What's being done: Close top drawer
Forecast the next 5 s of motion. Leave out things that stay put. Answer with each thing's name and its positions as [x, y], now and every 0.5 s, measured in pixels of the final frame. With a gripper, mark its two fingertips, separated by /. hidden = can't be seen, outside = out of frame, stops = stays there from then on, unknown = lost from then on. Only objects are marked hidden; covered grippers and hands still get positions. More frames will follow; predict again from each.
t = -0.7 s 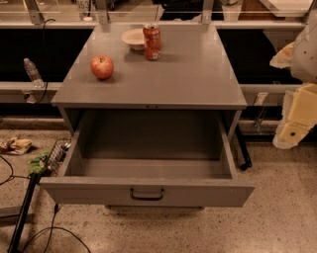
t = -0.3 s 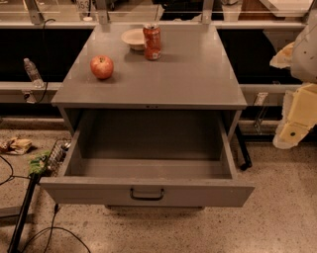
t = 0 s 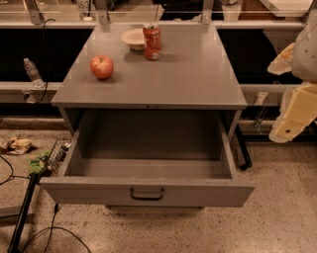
gray top drawer: [148, 157] [148, 157] [148, 157] [148, 157] [148, 157] [148, 157] [148, 157] [148, 155] [149, 147] [150, 139] [150, 133]
robot gripper: [269, 70]/[273, 138] [260, 113]/[259, 141] [238, 153]/[237, 160] [209, 185]/[208, 191] [198, 197]/[197, 202] [195, 198]/[194, 204] [192, 198]/[191, 203] [189, 195]/[188, 200] [188, 184]/[187, 188] [187, 172]/[186, 177] [185, 163]/[185, 168]

